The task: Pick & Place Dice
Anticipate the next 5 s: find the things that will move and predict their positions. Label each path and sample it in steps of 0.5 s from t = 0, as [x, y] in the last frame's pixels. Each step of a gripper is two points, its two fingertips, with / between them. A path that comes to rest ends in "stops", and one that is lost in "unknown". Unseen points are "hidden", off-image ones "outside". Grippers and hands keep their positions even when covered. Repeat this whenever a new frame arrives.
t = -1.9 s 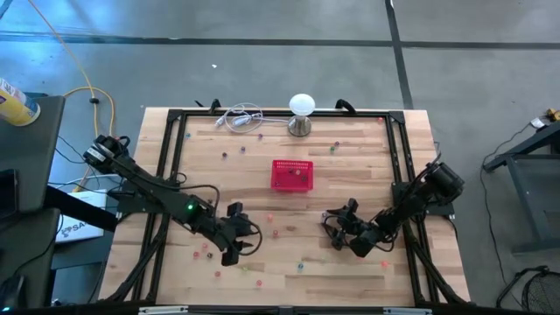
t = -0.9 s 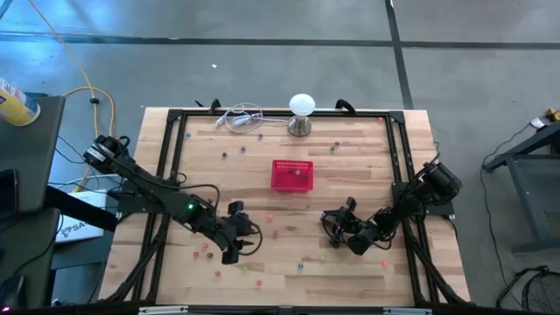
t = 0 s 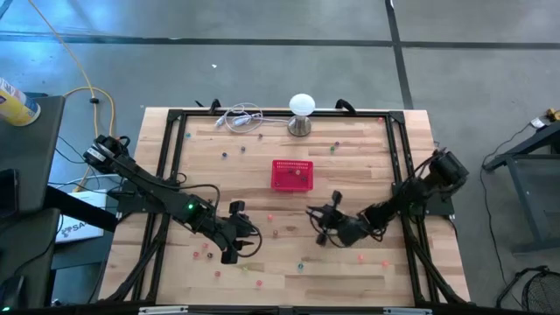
robot's left gripper: [255, 232]/[254, 243] [255, 231]/[253, 242] [258, 221]/[258, 232] stops
robot's right gripper: [305, 210]/[306, 208] [293, 176]/[295, 173] [291, 183]/[298, 171] [310, 207]/[314, 192] [355, 236]/[360, 226] [362, 232]/[369, 224] [361, 230]/[368, 222] [360, 232]/[367, 224] [361, 233]/[367, 225] [361, 231]/[366, 224] [361, 227]/[364, 223]

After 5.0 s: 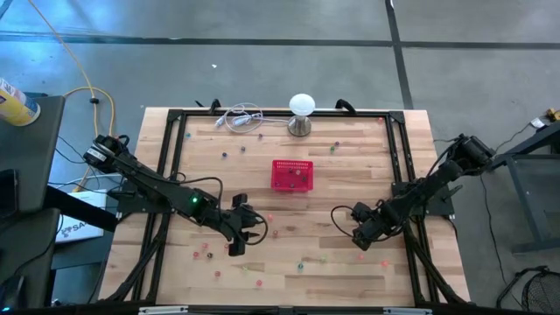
robot's left gripper: [260, 224]/[259, 234] [260, 224]/[259, 234] [260, 224]/[260, 235] [258, 223]/[258, 234] [258, 223]/[258, 234] [286, 193]/[286, 204] [291, 183]/[291, 193] [262, 200]/[261, 210] [253, 181]/[254, 190] [259, 188]/[259, 197] [258, 188]/[258, 196]
robot's right gripper: [361, 227]/[364, 223] [361, 225]/[362, 224] [311, 210]/[311, 208] [291, 185]/[293, 179] [293, 184]/[298, 172] [289, 191]/[293, 179] [289, 186]/[293, 174] [287, 201]/[290, 188] [289, 226]/[289, 211] stops

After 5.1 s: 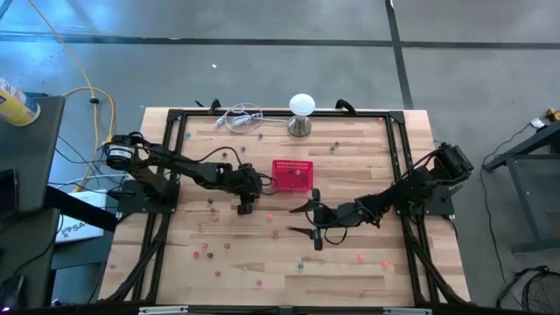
pink-red die: [270, 217] [270, 217] [270, 217] [270, 217] [270, 217] [270, 217] [270, 217] [271, 218] [279, 221] [284, 222] [284, 222]
robot's left gripper: [257, 189]/[257, 196] [257, 191]/[257, 194] [270, 192]/[270, 195] [278, 173]/[279, 177] [278, 174]/[280, 183] [258, 204]/[257, 213] [260, 213]/[258, 223] [268, 214]/[267, 223] [274, 214]/[272, 223] [268, 228]/[266, 237] [274, 229]/[271, 239]
robot's right gripper: [290, 228]/[290, 213] [291, 233]/[289, 219] [293, 241]/[291, 226] stops

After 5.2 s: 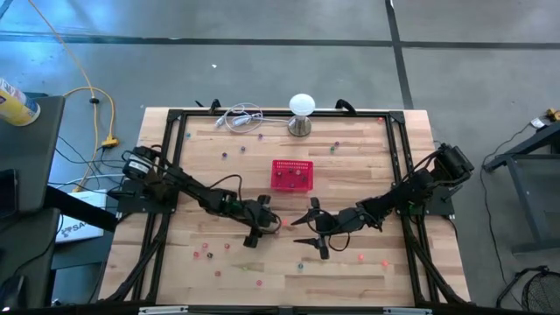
maroon die: [276, 233] [276, 233] [276, 233] [276, 233] [277, 234] [278, 233] [283, 208] hidden hidden [291, 182] [291, 182]
robot's left gripper: [276, 225]/[274, 235] [277, 229]/[274, 239] [279, 233]/[275, 242] [279, 234]/[276, 242] [278, 235]/[276, 240] [278, 235]/[276, 238] [287, 211]/[285, 215] [287, 172]/[288, 176] [288, 170]/[288, 179] [279, 194]/[277, 202] [263, 209]/[263, 217]
robot's right gripper: [293, 240]/[291, 226] [293, 240]/[291, 225] [293, 240]/[291, 226] [293, 240]/[291, 226] [293, 240]/[291, 226] [293, 240]/[291, 226] [294, 240]/[292, 226] [292, 235]/[291, 220] [283, 190]/[287, 178] [291, 235]/[289, 219] [306, 238]/[307, 224]

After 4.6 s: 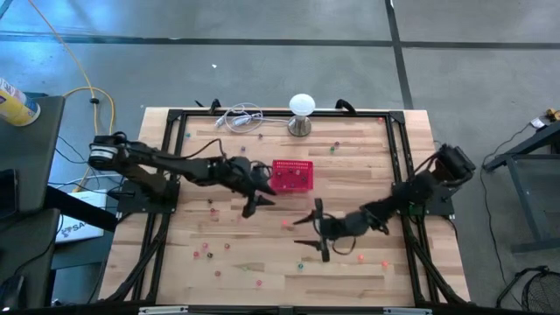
robot's left gripper: [276, 196]/[275, 204] [262, 210]/[263, 218] stops
robot's right gripper: [294, 240]/[292, 225] [307, 232]/[309, 218] [298, 229]/[299, 216] [293, 227]/[292, 215] [288, 223]/[286, 210] [284, 225]/[283, 213] [287, 224]/[287, 213] [289, 222]/[289, 213] [289, 220]/[290, 215] [290, 219]/[290, 217] [291, 209]/[291, 207]

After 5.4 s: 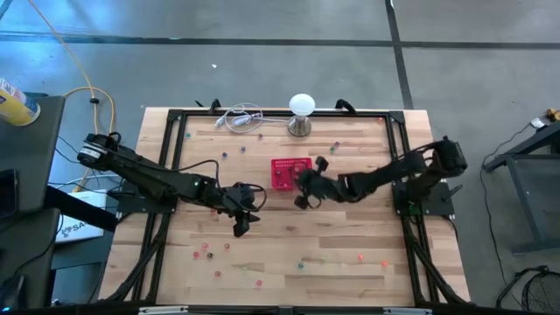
robot's left gripper: [258, 211]/[259, 219] [257, 211]/[258, 219] [258, 210]/[259, 219] [284, 183]/[286, 192] [254, 209]/[254, 219] [238, 216]/[238, 226] [235, 210]/[236, 219] [235, 214]/[235, 222] [238, 210]/[239, 218] [234, 214]/[235, 222] [233, 217]/[233, 220]
robot's right gripper: [293, 177]/[294, 176] [290, 177]/[296, 168] [290, 180]/[297, 167] [286, 178]/[293, 166] [284, 202]/[287, 188] [290, 246]/[287, 229] [294, 257]/[289, 239] stops

